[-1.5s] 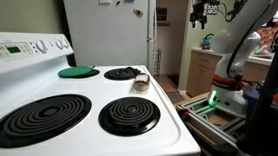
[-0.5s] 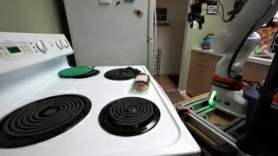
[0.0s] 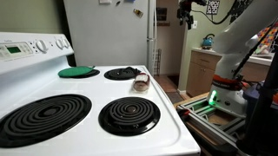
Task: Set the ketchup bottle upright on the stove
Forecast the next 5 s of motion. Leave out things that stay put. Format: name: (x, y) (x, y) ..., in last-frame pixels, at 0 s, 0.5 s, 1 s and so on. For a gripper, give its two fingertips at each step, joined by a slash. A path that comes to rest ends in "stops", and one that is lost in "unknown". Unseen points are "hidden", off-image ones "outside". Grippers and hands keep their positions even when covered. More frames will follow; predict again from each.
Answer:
gripper: (190, 29)/(182, 26) (189, 29)/(182, 25) (177, 31)/(174, 27) (163, 39)/(164, 36) (158, 43)/(162, 41) (151, 42)/(157, 40) (141, 47)/(152, 47) (132, 57)/(147, 59) (131, 61)/(147, 62) (132, 63)/(148, 64) (134, 69)/(152, 69)

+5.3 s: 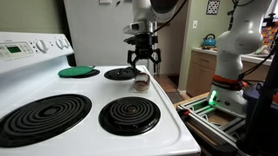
clear ketchup bottle with white cap: (142, 82) (142, 82) (142, 82) (141, 81) (141, 81) (138, 80) (132, 73) (129, 66) (128, 64) (127, 63) (130, 65)
gripper: (136, 73)/(154, 72) (135, 78)/(153, 77) (132, 80)/(151, 80) (133, 83)/(151, 83) (135, 84)/(149, 84) (132, 82)/(145, 83) (127, 73)/(140, 76) (124, 66)/(135, 70) (124, 65)/(135, 70) (121, 61)/(131, 64) (126, 62)/(136, 65)

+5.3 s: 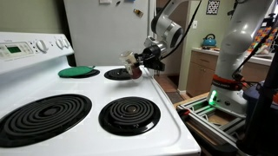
clear ketchup bottle with white cap: (131, 65) (130, 67) (129, 68) (129, 71) (129, 68) (129, 63) (128, 61) (124, 61) (118, 62) (114, 64) (112, 65)
gripper: (126, 64)/(135, 66) (124, 64)/(132, 66) (123, 65)/(132, 67) (124, 68)/(133, 70) (123, 67)/(131, 69) (123, 61)/(130, 60) (123, 60)/(131, 60) (118, 59)/(125, 60) (111, 59)/(117, 61) (110, 62)/(116, 64) (106, 60)/(111, 61)

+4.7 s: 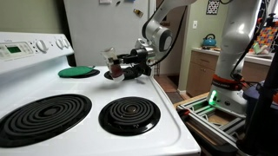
clear ketchup bottle with white cap: (113, 65) (110, 65) (108, 69) (106, 71) (100, 62) (99, 63) (100, 66) (102, 71) (105, 75) stops
gripper: (108, 62)/(114, 63) (106, 61)/(111, 62) (104, 66)/(109, 67) (101, 69)/(107, 70) (96, 59)/(99, 60) (95, 62)/(98, 63) (94, 62)/(98, 63) (98, 70)/(103, 71) (99, 72)/(106, 74) stops

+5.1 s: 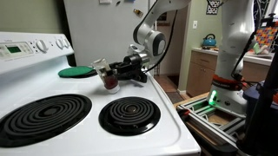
clear ketchup bottle with white cap: (106, 76) (108, 75) (111, 70) (112, 62) (112, 58) (115, 60) (118, 65) (120, 57) (121, 57) (121, 58) (121, 62)
gripper: (101, 72)/(107, 74) (102, 71)/(108, 73) (107, 66)/(112, 68) (107, 58)/(111, 60) (105, 49)/(109, 50) (110, 56)/(115, 57) (113, 61)/(118, 62) (116, 54)/(121, 55) (116, 54)/(121, 55) (116, 54)/(121, 55) (117, 58)/(121, 59)

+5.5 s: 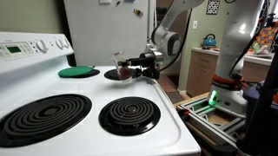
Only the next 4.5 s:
clear ketchup bottle with white cap: (122, 68) (124, 71) (127, 72) stops
gripper: (118, 65)/(122, 65) (119, 68)/(124, 69) (120, 68)/(128, 70) (121, 66)/(129, 67) (119, 53)/(129, 51) (119, 51)/(129, 49) (123, 52)/(136, 49) (131, 44)/(142, 41) (142, 36)/(152, 34) (146, 26)/(155, 24)

